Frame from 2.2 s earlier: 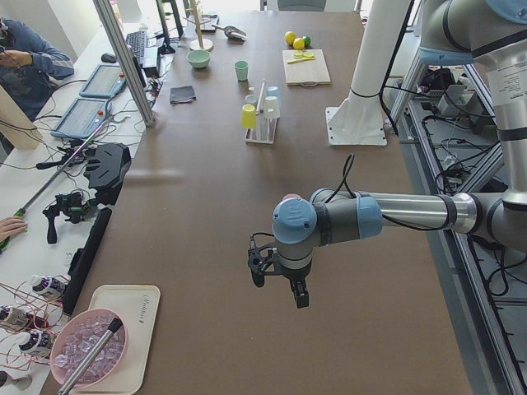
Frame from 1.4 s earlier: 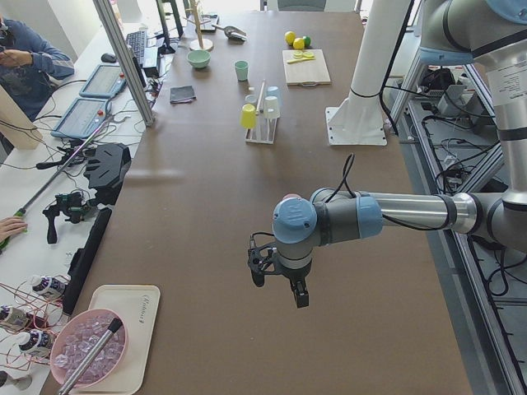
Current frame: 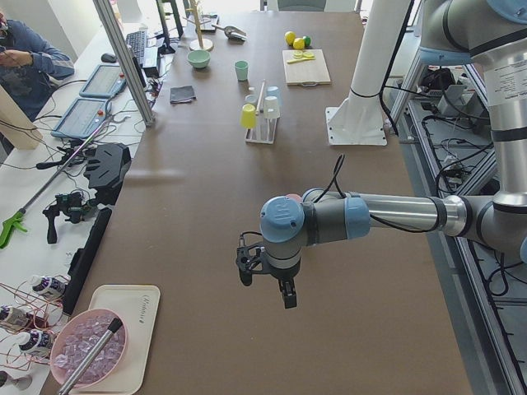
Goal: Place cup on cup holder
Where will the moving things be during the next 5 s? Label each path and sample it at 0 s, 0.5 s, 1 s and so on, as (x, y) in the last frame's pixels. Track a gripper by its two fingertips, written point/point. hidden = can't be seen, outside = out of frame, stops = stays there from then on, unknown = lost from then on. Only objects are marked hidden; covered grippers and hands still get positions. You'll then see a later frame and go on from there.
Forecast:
robot's left gripper: (288, 301)/(282, 270) (283, 297)/(277, 266) (255, 283)/(253, 252) (236, 254)/(239, 230) (233, 223)/(241, 205) (245, 205)/(256, 188) (262, 195)/(275, 180) (276, 195)/(290, 182) (279, 199)/(296, 188) (278, 200)/(296, 189) (278, 201)/(295, 192)
robot's right gripper: (266, 8)/(265, 0) (266, 7)/(265, 0) (266, 7)/(265, 0) (266, 7)/(265, 0) (266, 8)/(265, 0) (263, 8)/(261, 0) (257, 18)/(253, 12) (250, 35)/(245, 29) (234, 49)/(232, 41) (220, 61)/(218, 53) (223, 73)/(220, 64)

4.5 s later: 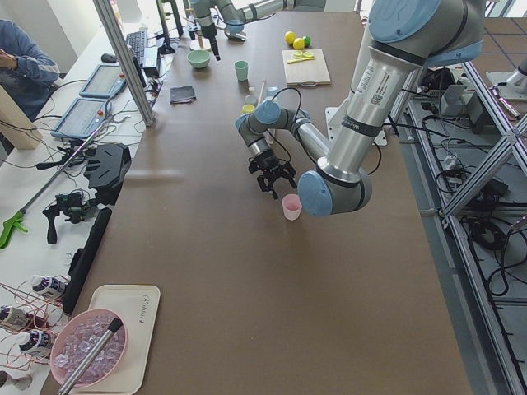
pink cup: (291, 207) (291, 207) (291, 207) (291, 207) (292, 207) (293, 207) (294, 207) (294, 207) (297, 203) (301, 198) (288, 170)
robot's left gripper: (278, 200)/(296, 189) (278, 202)/(295, 192) (279, 205)/(296, 194) (279, 209)/(297, 198) (281, 211)/(299, 201) (285, 212)/(303, 202) (283, 213)/(302, 203) (287, 212)/(303, 204) (294, 211)/(308, 204) (299, 205)/(310, 197) (293, 187)/(301, 179)
robot's right gripper: (220, 62)/(218, 54) (223, 73)/(220, 64) (226, 77)/(224, 68) (229, 78)/(227, 70) (235, 78)/(231, 70) (237, 78)/(232, 71) (240, 79)/(235, 72) (242, 79)/(237, 72) stops

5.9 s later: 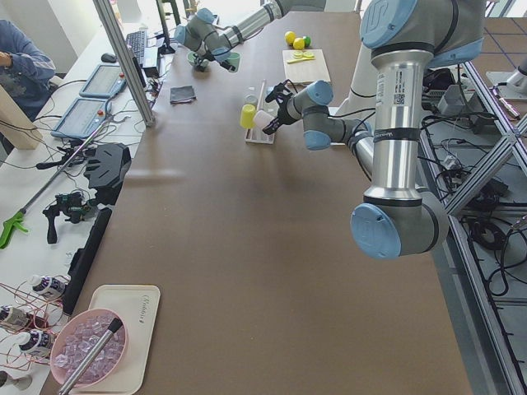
pink cup: (263, 120) (262, 103) (266, 98) (271, 95) (271, 95) (269, 96) (267, 97) (265, 98) (264, 100) (265, 111) (269, 122)
green cup: (233, 62) (226, 56) (222, 56) (218, 57) (219, 60) (222, 64) (225, 68) (230, 72) (236, 77) (240, 80) (243, 84)
robot's left gripper: (264, 133)/(273, 123) (261, 113)/(269, 105) (269, 104)/(277, 96) (273, 104)/(281, 97) (270, 105)/(277, 98) (268, 106)/(275, 99) (266, 107)/(271, 100) (264, 108)/(270, 100) (262, 110)/(268, 102) stops
robot's right gripper: (236, 71)/(232, 65) (228, 64)/(223, 59) (224, 66)/(218, 61) (219, 64)/(212, 59) (218, 69)/(210, 65) (220, 68)/(211, 65) (225, 69)/(216, 67) (230, 71)/(220, 69) (239, 77)/(228, 75) (242, 77)/(231, 76) (246, 84)/(235, 83)

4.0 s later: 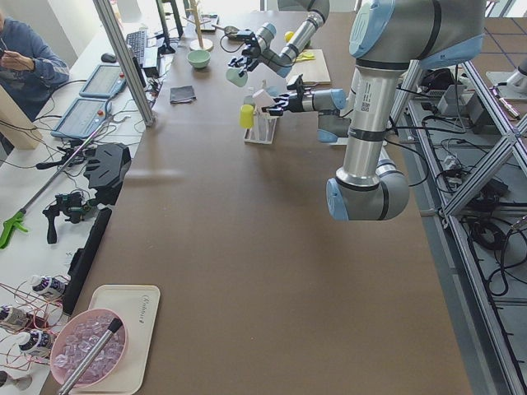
pink cup: (263, 100) (265, 111) (268, 121) stops
green cup: (236, 77) (239, 80) (243, 83) (246, 85) (248, 85) (249, 88) stops
robot's left gripper: (262, 110)/(268, 102) (262, 111)/(268, 103) (262, 112)/(270, 101) (257, 109)/(265, 98) (234, 118)/(245, 107) (210, 157)/(221, 143) (211, 210)/(214, 188) (231, 269)/(228, 241) (238, 285)/(235, 256) (236, 294)/(243, 264) (239, 297)/(245, 267)
robot's right gripper: (238, 77)/(228, 75) (242, 77)/(231, 76) (245, 83)/(234, 82) (249, 86)/(238, 85) (252, 85)/(241, 85) (255, 85)/(241, 85) (252, 81)/(237, 80) (235, 69)/(221, 67) (222, 61)/(211, 56) (221, 60)/(215, 53) (232, 49)/(231, 39)

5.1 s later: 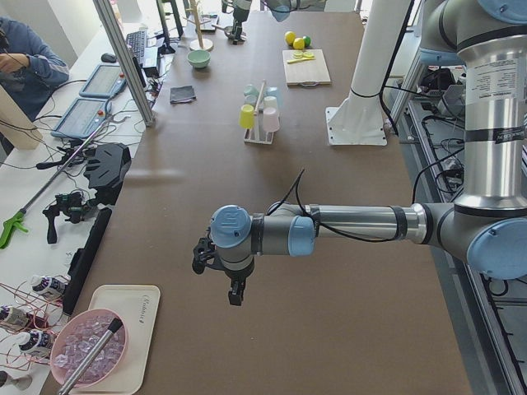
robot's left gripper: (240, 298)/(246, 267) (241, 298)/(247, 268) (244, 301)/(249, 270) (244, 302)/(250, 271) (244, 302)/(250, 271) (246, 302)/(251, 271) (256, 305)/(260, 273) stops
robot's right gripper: (235, 46)/(234, 37) (253, 25)/(253, 16) (266, 16)/(265, 8) (268, 15)/(268, 9) (268, 14)/(267, 8) (268, 10)/(269, 3) stops

